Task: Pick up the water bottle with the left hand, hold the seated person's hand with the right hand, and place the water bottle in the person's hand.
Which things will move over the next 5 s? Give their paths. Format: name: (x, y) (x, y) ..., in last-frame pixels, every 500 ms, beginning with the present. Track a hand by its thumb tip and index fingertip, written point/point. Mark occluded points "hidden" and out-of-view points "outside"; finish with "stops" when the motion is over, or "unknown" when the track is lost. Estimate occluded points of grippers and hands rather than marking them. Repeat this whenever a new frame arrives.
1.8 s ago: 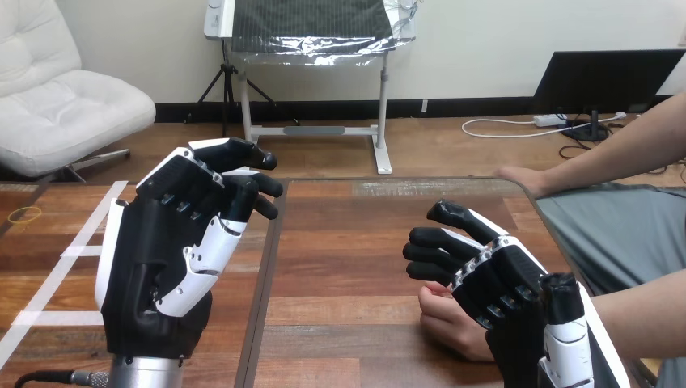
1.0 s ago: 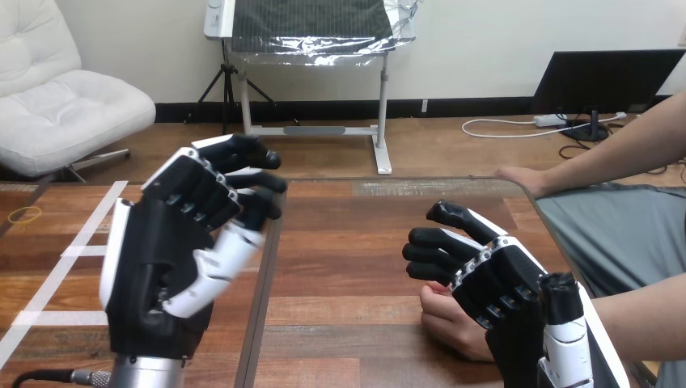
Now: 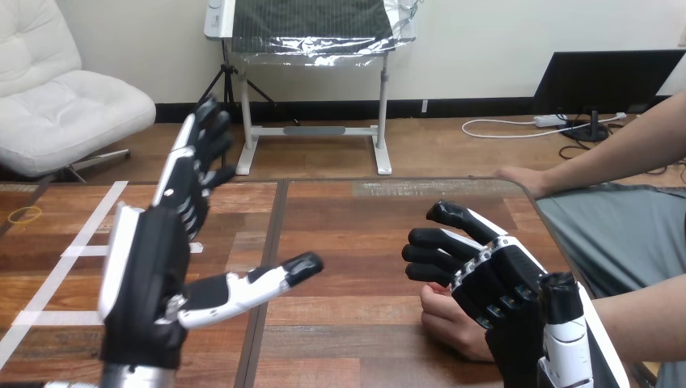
left robot hand: (318, 260)/(212, 101) (284, 252)/(170, 102) (233, 233)/(117, 103) (182, 215)/(64, 103) (147, 205)/(33, 111) (147, 206)/(36, 122) (164, 207)/(44, 120) (177, 208)/(54, 122) (185, 217)/(64, 140) (191, 228)/(76, 156) (197, 238)/(87, 169)

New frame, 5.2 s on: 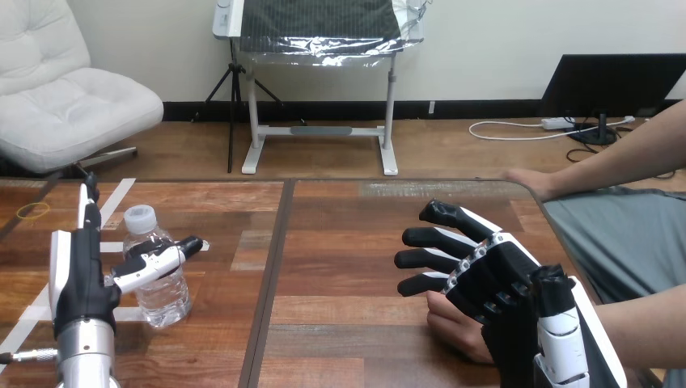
left robot hand: (199, 242)/(91, 174) (205, 248)/(100, 186) (207, 252)/(108, 194) (209, 244)/(113, 192) (212, 241)/(117, 195) (212, 239)/(118, 197) (212, 237)/(119, 199) (211, 236)/(123, 207) (210, 236)/(129, 217) (209, 235)/(134, 220) (209, 235)/(140, 221)

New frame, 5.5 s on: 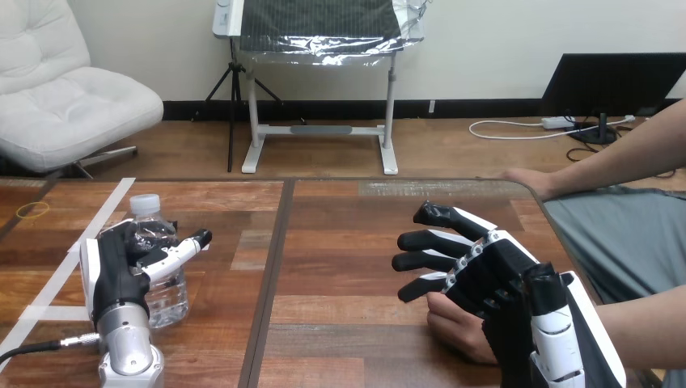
clear water bottle: (158, 266) (156, 263) (164, 289) (172, 313) (181, 330) (183, 304) (177, 273) (167, 241) stops
left robot hand: (208, 235)/(146, 223) (209, 230)/(148, 218) (217, 253)/(156, 242) (226, 275)/(166, 261) (236, 288)/(176, 270) (242, 266)/(184, 245) (241, 236)/(188, 215) (235, 204)/(189, 184) (230, 197)/(184, 179) stops
right robot hand: (540, 268)/(416, 213) (527, 266)/(420, 217) (506, 258)/(428, 223) (500, 263)/(453, 227) (500, 284)/(488, 233) (521, 291)/(523, 233) (537, 302)/(543, 229) (549, 315)/(554, 222) (557, 343)/(552, 230) (560, 356)/(537, 243) (560, 355)/(532, 250)

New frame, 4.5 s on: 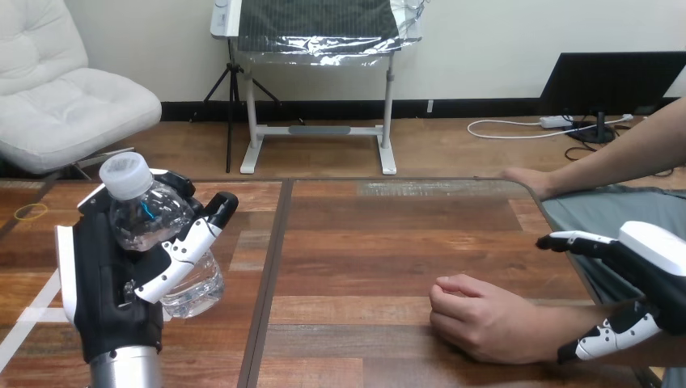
clear water bottle: (164, 238) (163, 238) (162, 239) (160, 238) (156, 238) (153, 237) (152, 237) (148, 238) (143, 240) stops
left robot hand: (232, 198)/(187, 180) (229, 198)/(185, 181) (227, 197)/(184, 183) (224, 196)/(181, 182) (220, 195)/(178, 181) (218, 194)/(175, 180) (217, 194)/(174, 180) (211, 193)/(169, 181) (204, 194)/(165, 184) stops
right robot hand: (560, 356)/(537, 243) (560, 355)/(532, 250) (560, 355)/(527, 256) (560, 356)/(526, 262) (559, 357)/(528, 268) (557, 357)/(529, 274) (549, 353)/(528, 278) (544, 351)/(528, 282) (543, 355)/(532, 288) (540, 370)/(535, 295) (541, 382)/(537, 300)

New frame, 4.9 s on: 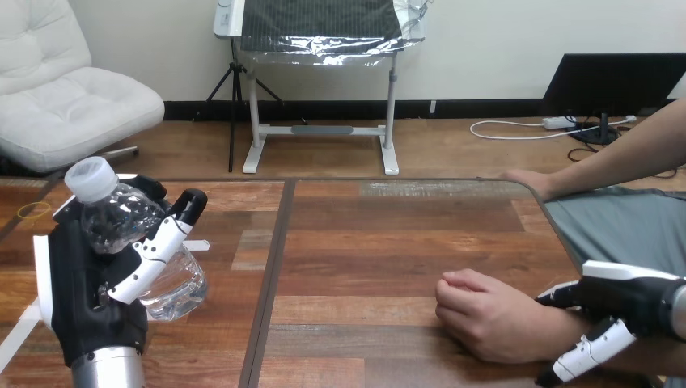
clear water bottle: (139, 241) (139, 241) (139, 241) (139, 241) (139, 241) (136, 241) (134, 241) (133, 241) (131, 241) (128, 242) (125, 242)
left robot hand: (199, 194)/(160, 185) (199, 194)/(160, 185) (199, 193)/(159, 185) (198, 193)/(159, 185) (198, 193)/(158, 185) (194, 192)/(156, 185) (192, 192)/(154, 185) (190, 192)/(153, 185) (188, 192)/(150, 186) (185, 192)/(148, 186) (182, 192)/(144, 187)
right robot hand: (538, 382)/(537, 300) (552, 386)/(537, 301) (565, 386)/(542, 299) (583, 386)/(546, 299) (604, 386)/(545, 305) (609, 386)/(545, 313) (605, 386)/(546, 317) (584, 386)/(544, 314) (571, 385)/(545, 309) (568, 380)/(551, 305) (566, 377)/(556, 303)

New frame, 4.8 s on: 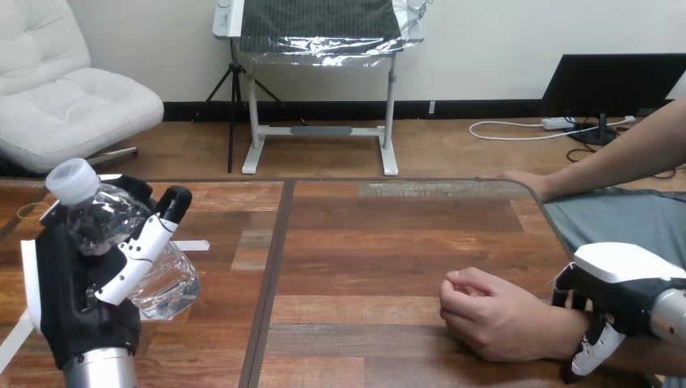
clear water bottle: (126, 242) (123, 242) (121, 242) (122, 242) (126, 238) (152, 233) (189, 229) (220, 226) (242, 219) (264, 211) (289, 209)
left robot hand: (183, 192)/(146, 187) (179, 192)/(142, 187) (177, 192)/(140, 187) (178, 191)/(141, 186) (183, 188)/(145, 183) (209, 187)/(172, 180) (244, 187)/(209, 178) (273, 188)/(239, 177) (294, 184)/(261, 172) (315, 179)/(283, 164) (342, 179)/(310, 164)
right robot hand: (566, 377)/(554, 303) (567, 377)/(558, 303) (567, 376)/(561, 302) (569, 380)/(563, 304) (573, 386)/(568, 310) (574, 386)/(569, 306) (567, 373)/(565, 289) (559, 360)/(557, 276) (548, 352)/(545, 267) (535, 344)/(532, 260) (517, 336)/(514, 252)
human hand on the left: (447, 275)/(444, 285) (448, 277)/(445, 286) (449, 277)/(446, 286) (451, 278)/(447, 287) (453, 285)/(448, 294) (452, 281)/(439, 296) (447, 260)/(420, 287) (439, 243)/(399, 283) (429, 230)/(384, 280) (420, 220)/(370, 278) (406, 213)/(353, 276)

